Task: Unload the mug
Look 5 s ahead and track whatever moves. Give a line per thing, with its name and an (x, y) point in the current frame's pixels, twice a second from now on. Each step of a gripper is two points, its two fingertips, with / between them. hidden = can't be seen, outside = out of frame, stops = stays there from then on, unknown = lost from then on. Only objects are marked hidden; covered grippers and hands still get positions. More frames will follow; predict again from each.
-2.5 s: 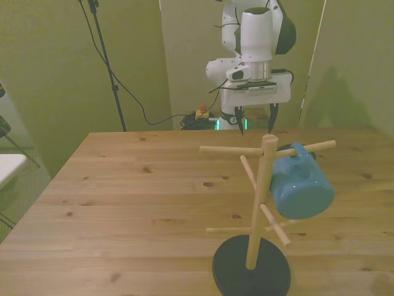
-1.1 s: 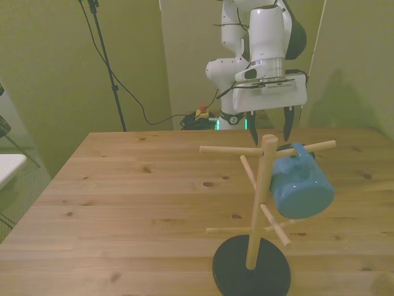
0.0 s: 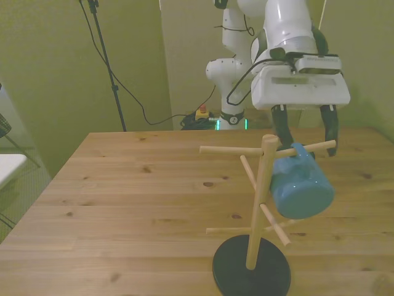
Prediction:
blue enamel mug: (300, 181) (300, 181) (300, 181) (300, 181) (298, 179) (298, 175) (305, 172) (312, 170) (319, 166) (324, 159) (325, 140)
wooden mug tree with black base: (260, 217) (260, 217) (260, 217) (260, 217) (260, 217) (260, 217) (261, 217) (263, 217) (267, 216) (283, 218) (288, 219)
gripper: (293, 154)/(330, 152) (305, 156)/(344, 153) (301, 153)/(343, 149) (298, 165)/(344, 162) (305, 186)/(353, 179) (312, 186)/(354, 179) (323, 184)/(344, 181) (336, 181)/(337, 180) (339, 171)/(339, 171) (349, 166)/(349, 166) (346, 143)/(346, 143)

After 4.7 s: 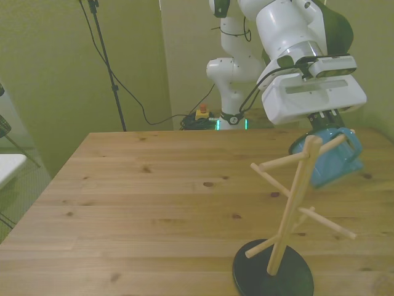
blue enamel mug: (326, 157) (324, 141) (320, 141) (305, 145) (275, 162) (259, 162) (251, 171) (242, 180) (240, 183) stops
wooden mug tree with black base: (289, 219) (293, 218) (303, 216) stops
gripper: (346, 162)/(346, 162) (343, 143)/(343, 143) (337, 146)/(337, 146) (326, 136)/(326, 136) (288, 161)/(288, 161) (273, 162)/(273, 162) (257, 173)/(257, 173) (254, 180)/(254, 180) (253, 185)/(253, 185) (253, 185)/(254, 185) (252, 183)/(265, 181)

